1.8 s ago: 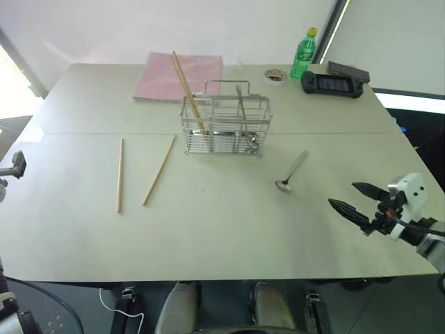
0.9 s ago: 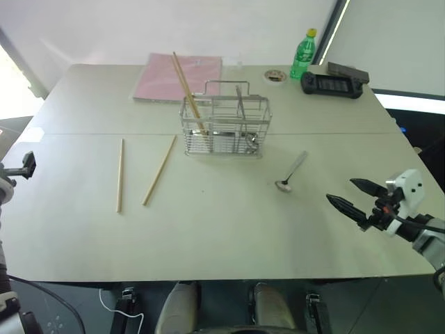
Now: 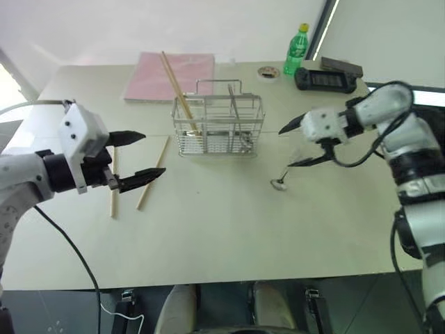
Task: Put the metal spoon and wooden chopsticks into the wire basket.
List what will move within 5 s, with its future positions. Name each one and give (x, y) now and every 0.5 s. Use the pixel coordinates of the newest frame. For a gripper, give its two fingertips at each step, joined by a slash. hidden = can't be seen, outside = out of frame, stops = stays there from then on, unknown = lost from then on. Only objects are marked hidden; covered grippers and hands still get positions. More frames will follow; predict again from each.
metal spoon: (285, 171) (279, 168) (274, 168) (269, 173) (264, 177) (236, 106) (236, 62) (231, 103) (230, 113) (234, 113) (238, 113)
wooden chopstick: (114, 179) (107, 182) (103, 184) (102, 184) (102, 184) (106, 181) (106, 180) (106, 180) (106, 180) (109, 179) (112, 176)
wooden chopstick: (154, 172) (147, 174) (143, 175) (142, 176) (141, 176) (146, 174) (146, 173) (146, 173) (147, 173) (149, 171) (152, 170)
left gripper: (146, 136)/(166, 169) (158, 148)/(174, 184) (159, 152)/(175, 188) (156, 142)/(174, 176) (154, 131)/(173, 165) (140, 107)/(163, 139) (137, 96)/(160, 128) (131, 93)/(156, 126) (84, 100)/(116, 120) (74, 120)/(101, 127) (96, 138)/(115, 143)
right gripper: (278, 134)/(287, 166) (271, 164)/(292, 186) (262, 169)/(280, 183) (260, 175)/(270, 183) (257, 182)/(261, 184) (237, 92)/(237, 97) (237, 40)/(236, 44) (248, 71)/(238, 82) (273, 118)/(264, 137) (278, 156)/(271, 176) (276, 166)/(267, 184)

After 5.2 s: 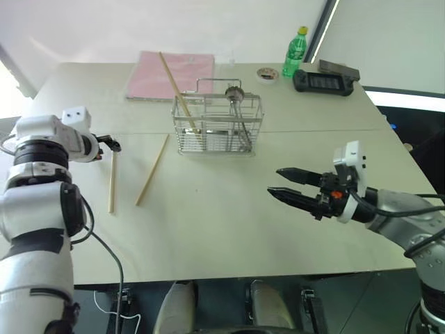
wooden chopstick: (113, 175) (111, 176) (123, 130) (136, 73) (159, 45) (178, 59) (187, 84) (187, 91) (186, 97) stops
left gripper: (102, 143)/(120, 149) (105, 145)/(122, 151) (115, 99)/(123, 102) (122, 37)/(129, 38) (145, 5)/(150, 5) (171, 27)/(175, 28) (174, 57)/(183, 57) (149, 101)/(159, 103) (136, 136)/(147, 140) (158, 147)/(174, 152) (161, 150)/(168, 151)
right gripper: (276, 171)/(267, 189) (277, 180)/(268, 200) (279, 176)/(270, 195) (281, 171)/(271, 189) (284, 167)/(273, 183) (289, 161)/(277, 176) (291, 156)/(279, 170) (290, 155)/(278, 169) (287, 155)/(277, 168) (288, 162)/(277, 174) (289, 171)/(279, 184)

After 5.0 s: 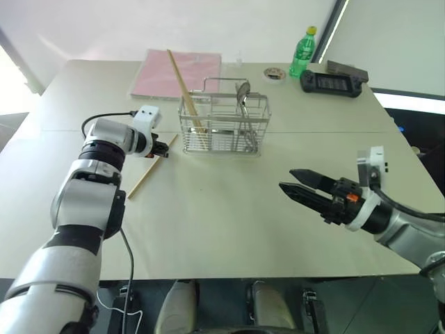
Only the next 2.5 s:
wooden chopstick: (153, 166) (116, 89) (141, 34) (172, 51) (181, 72) (189, 93)
left gripper: (161, 150)/(168, 151) (112, 65)/(117, 68) (133, 10)/(138, 10) (163, 14)/(173, 14) (167, 37)/(187, 38) (172, 61)/(200, 61)
right gripper: (289, 171)/(279, 184) (289, 177)/(279, 191) (290, 174)/(281, 189) (295, 166)/(284, 181) (295, 163)/(284, 177) (295, 159)/(283, 174)

